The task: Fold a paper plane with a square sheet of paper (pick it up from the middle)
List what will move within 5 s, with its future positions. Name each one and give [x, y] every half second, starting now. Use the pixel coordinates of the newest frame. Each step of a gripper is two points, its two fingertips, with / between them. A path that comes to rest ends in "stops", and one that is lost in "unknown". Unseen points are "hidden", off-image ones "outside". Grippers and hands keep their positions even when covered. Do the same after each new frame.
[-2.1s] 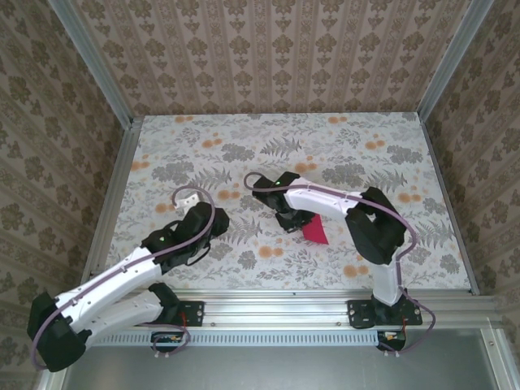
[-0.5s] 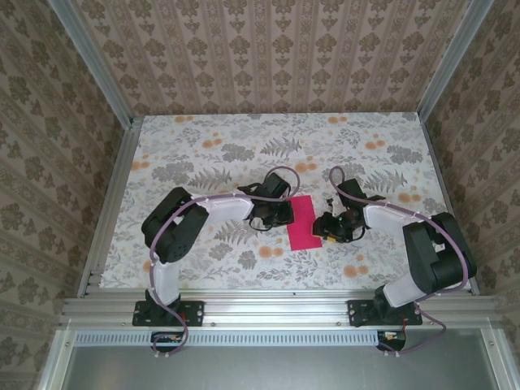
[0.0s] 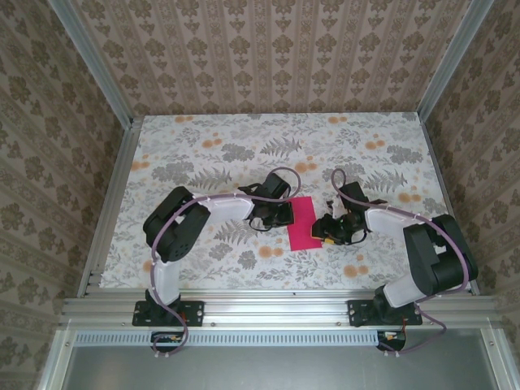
robot's left gripper: [289, 222]/[290, 222] [289, 222]/[291, 222] [292, 222]/[293, 222] [291, 223]/[293, 223] [290, 223]/[293, 223] [298, 232]/[312, 239] [307, 238]/[322, 253] [305, 238]/[315, 248] [308, 241]/[309, 241] stops
robot's right gripper: [312, 236]/[320, 239] [309, 232]/[317, 236] [310, 223]/[317, 228] [309, 218]/[315, 222] [311, 222]/[311, 222] [313, 227]/[313, 227] [313, 227]/[313, 227] [314, 227]/[314, 227] [314, 227]/[315, 229] [317, 214]/[323, 218] [308, 212]/[310, 213]

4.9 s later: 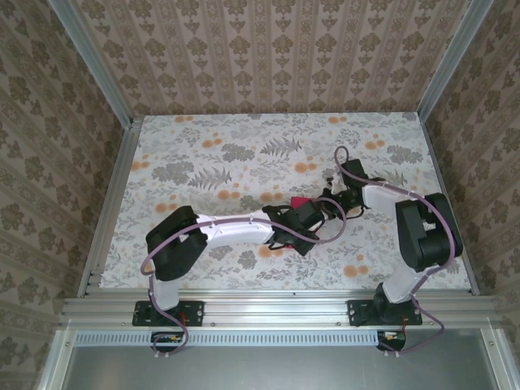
robot's left gripper: [306, 241]/[306, 241] [304, 238]/[304, 238] [299, 230]/[299, 230] [297, 231]/[297, 232] [296, 230]/[296, 230] [294, 232]/[294, 232] stops
robot's right gripper: [311, 212]/[312, 213] [308, 216]/[310, 217] [309, 218]/[311, 218] [309, 218]/[311, 218] [309, 218]/[311, 218] [309, 218]/[311, 219] [309, 218]/[311, 219] [308, 218]/[311, 219] [316, 204]/[320, 206] [311, 227]/[311, 227] [306, 229]/[307, 229]

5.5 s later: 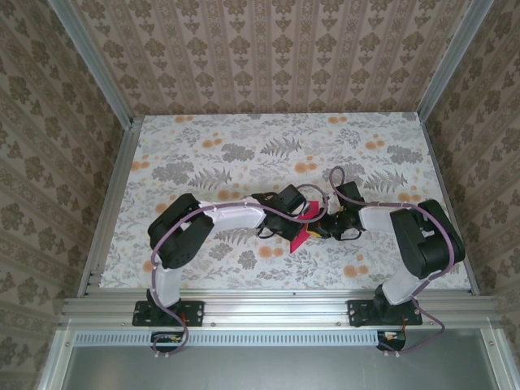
robot's right gripper: [306, 231]/[307, 231] [310, 227]/[311, 228] [313, 223]/[314, 224] [314, 226]/[315, 226] [314, 224]/[315, 224] [312, 226]/[313, 226] [305, 233]/[305, 234] [306, 232]/[306, 232] [301, 238]/[301, 238] [299, 237]/[300, 237] [294, 242]/[295, 242]

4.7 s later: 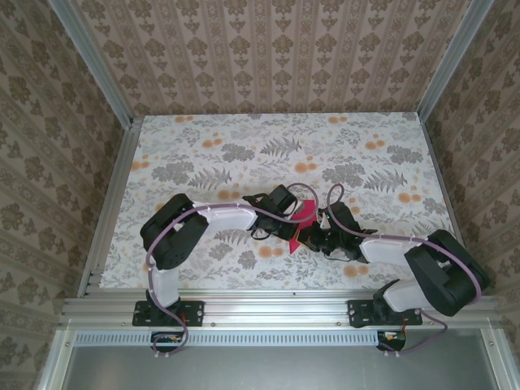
robot's right gripper: [296, 239]/[297, 240] [295, 242]/[295, 242] [291, 248]/[292, 248] [290, 246]/[290, 247] [287, 249]/[288, 250] [289, 250]/[290, 251] [299, 231]/[300, 232] [305, 226]/[306, 227] [306, 225]/[307, 226] [308, 221]/[309, 222] [311, 218]/[312, 219]

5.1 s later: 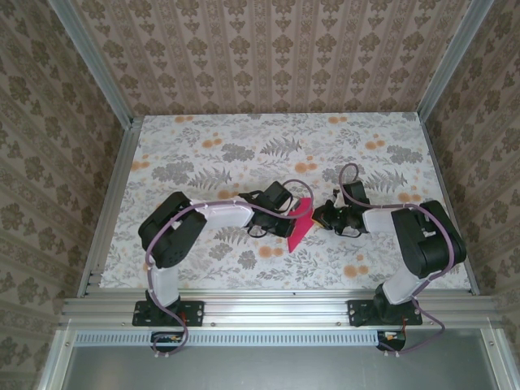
robot's left gripper: [289, 231]/[289, 231] [281, 216]/[286, 217] [283, 226]/[283, 226] [281, 228]/[282, 228] [281, 228]/[282, 228] [281, 228]/[282, 228] [281, 228]/[282, 228] [279, 228]/[282, 229] [285, 233]/[296, 239] [282, 238]/[293, 245] [279, 235]/[291, 241]
robot's right gripper: [311, 218]/[312, 219] [311, 210]/[315, 213] [309, 218]/[315, 223] [303, 225]/[310, 230] [301, 222]/[308, 228] [300, 219]/[305, 223] [293, 219]/[299, 223] [297, 225]/[299, 226] stops

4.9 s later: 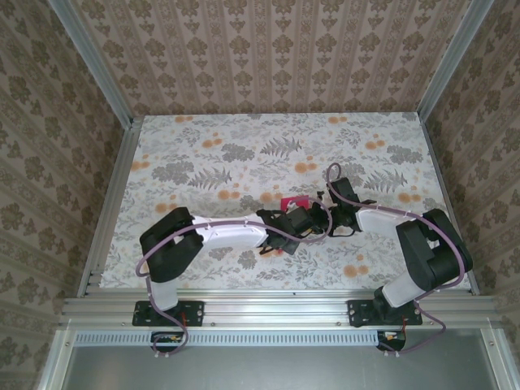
robot's left gripper: [280, 234]/[291, 241] [281, 234]/[289, 239] [280, 233]/[288, 237] [279, 234]/[287, 238] [279, 237]/[283, 239] [278, 238]/[283, 240] [280, 236]/[285, 238] [282, 237]/[282, 237] [274, 237]/[274, 237] stops
robot's right gripper: [298, 225]/[299, 226] [296, 222]/[298, 224] [296, 223]/[297, 223] [297, 224]/[297, 224] [297, 223]/[297, 223] [296, 223]/[296, 223] [296, 223]/[296, 223] [295, 223]/[296, 224] [292, 216]/[300, 221] [287, 219]/[290, 221] [280, 217]/[283, 219]

